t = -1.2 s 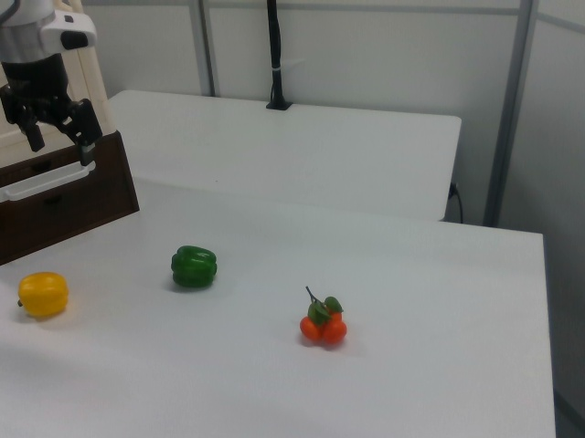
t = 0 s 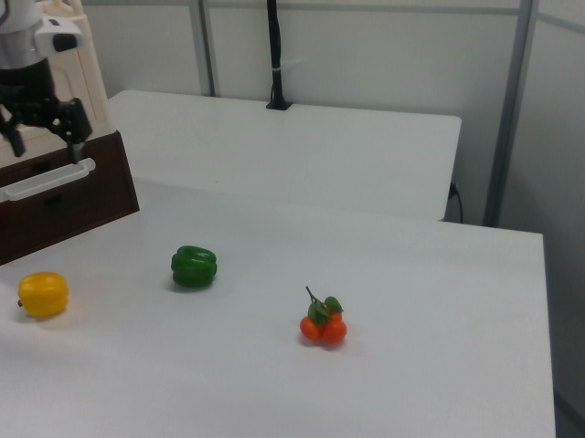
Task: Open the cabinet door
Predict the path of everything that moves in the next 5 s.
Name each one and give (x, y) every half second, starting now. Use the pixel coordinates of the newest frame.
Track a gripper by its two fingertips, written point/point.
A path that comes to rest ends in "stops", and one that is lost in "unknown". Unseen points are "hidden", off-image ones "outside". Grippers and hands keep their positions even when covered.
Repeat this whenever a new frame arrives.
cream cabinet door: (30, 101) (30, 101) (30, 101) (30, 101) (30, 101) (30, 101) (30, 101) (31, 102) (31, 104) (33, 105) (46, 109)
gripper: (74, 162)/(21, 156) (7, 147)/outside outside outside outside outside outside outside outside outside (0, 130)/outside

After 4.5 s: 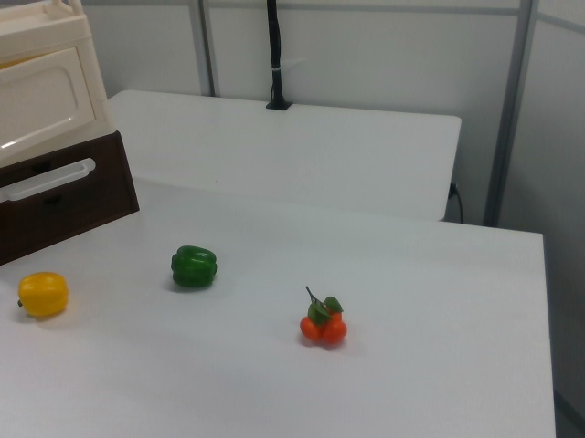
cream cabinet door: (32, 105) (45, 108) (58, 111) (71, 111) (84, 111) (87, 111) (94, 109) (106, 106) (113, 103) stops
gripper: outside outside (45, 136)/(36, 138) (96, 129)/(87, 131) (112, 124)/(103, 127) (101, 121)/(84, 124) (101, 124)/(86, 127) (131, 118)/(117, 121) (154, 110)/(139, 114) (148, 126)/(100, 132) (113, 144)/(56, 133)

